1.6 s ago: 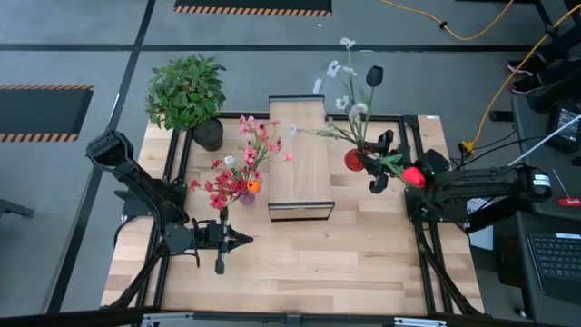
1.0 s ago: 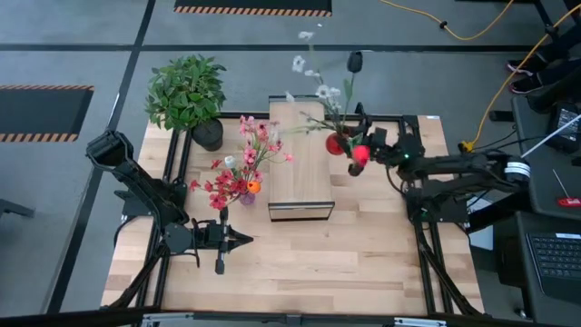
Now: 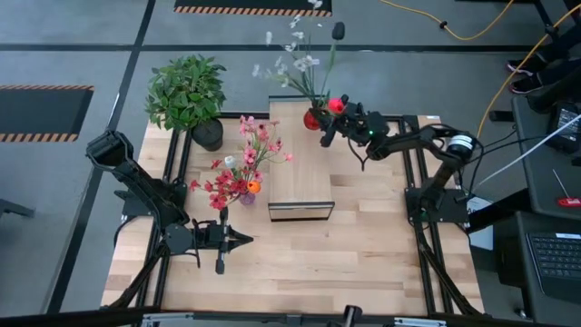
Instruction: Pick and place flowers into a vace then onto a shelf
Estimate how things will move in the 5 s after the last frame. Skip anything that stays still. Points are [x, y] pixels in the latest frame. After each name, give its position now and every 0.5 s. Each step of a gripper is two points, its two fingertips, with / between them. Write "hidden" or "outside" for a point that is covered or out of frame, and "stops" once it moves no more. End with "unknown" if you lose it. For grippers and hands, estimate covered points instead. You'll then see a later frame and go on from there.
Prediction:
robot's right gripper: [310, 108]/[313, 102] [300, 107]/[304, 101] [298, 106]/[302, 100] [298, 106]/[302, 99] [298, 106]/[302, 100] [296, 110]/[302, 101] [296, 110]/[302, 101] [295, 111]/[302, 101] [296, 111]/[302, 100] [295, 113]/[301, 102] [302, 114]/[309, 103]

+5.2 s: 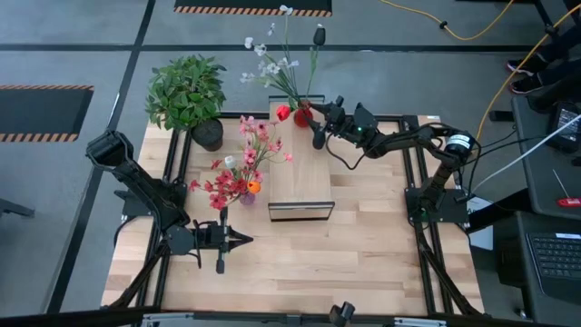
robot's left gripper: [253, 240]/[253, 240] [253, 240]/[253, 240] [253, 242]/[253, 242] [242, 252]/[242, 252] [240, 246]/[240, 247] [240, 235]/[241, 247] [242, 216]/[247, 232] [238, 210]/[244, 226] [237, 194]/[245, 207] [237, 187]/[247, 199] [241, 185]/[251, 195]
robot's right gripper: [303, 115]/[309, 104] [307, 111]/[314, 100] [317, 107]/[325, 95] [333, 139]/[335, 134] [332, 186]/[332, 186] [340, 211]/[340, 210] [338, 219]/[338, 219] stops

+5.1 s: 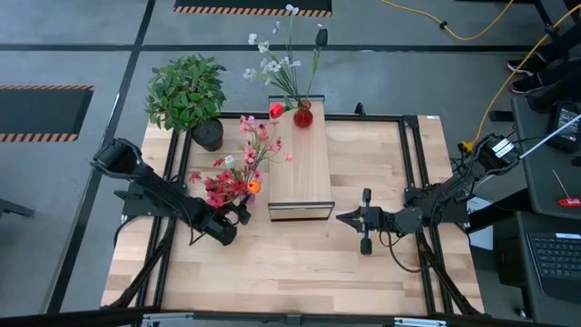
purple glass flower vase: [246, 194] [246, 194] [246, 194] [245, 193] [245, 193] [244, 198] [253, 195] [267, 184] [281, 174] [291, 172] [299, 173]
robot's left gripper: [240, 184]/[251, 194] [242, 187]/[249, 195] [243, 186]/[249, 191] [243, 185]/[250, 191] [245, 185]/[249, 189] [245, 196]/[249, 201] [248, 191]/[251, 198] [267, 176]/[270, 183] [283, 161]/[285, 168] [301, 164]/[303, 171] [303, 164]/[305, 171]

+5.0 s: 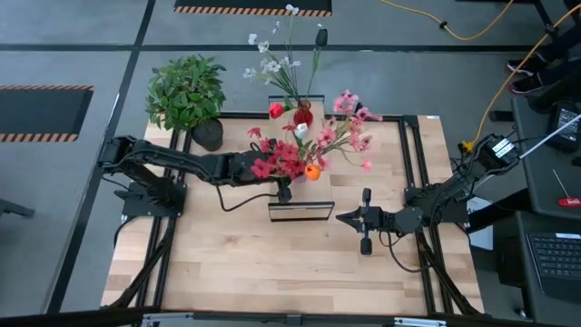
robot's left gripper: [303, 164]/[305, 171] [304, 163]/[306, 170] [305, 163]/[307, 170] [303, 166]/[305, 173] [303, 165]/[306, 177] [303, 164]/[305, 177] [300, 162]/[303, 174] [299, 164]/[301, 176] [287, 161]/[290, 174] [261, 180]/[261, 185] [238, 186]/[238, 186]

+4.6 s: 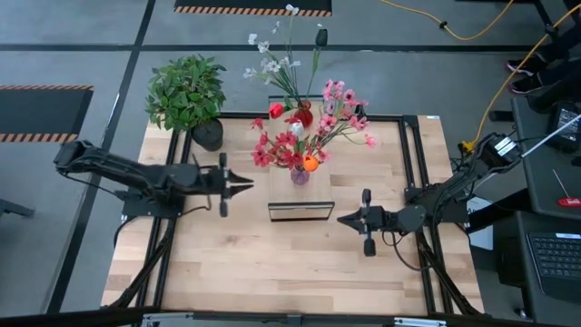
robot's left gripper: [255, 182]/[255, 185] [236, 186]/[236, 186] [229, 185]/[229, 185] [230, 183]/[230, 183] [230, 177]/[230, 177] stops
robot's right gripper: [337, 221]/[337, 221] [342, 217]/[342, 216] [356, 203]/[356, 203] [364, 199]/[364, 198] [364, 203]/[364, 202] [371, 201]/[371, 201] [374, 207]/[374, 207] [374, 207]/[374, 207] [374, 207]/[374, 207] [367, 197]/[367, 197] [367, 200]/[367, 200]

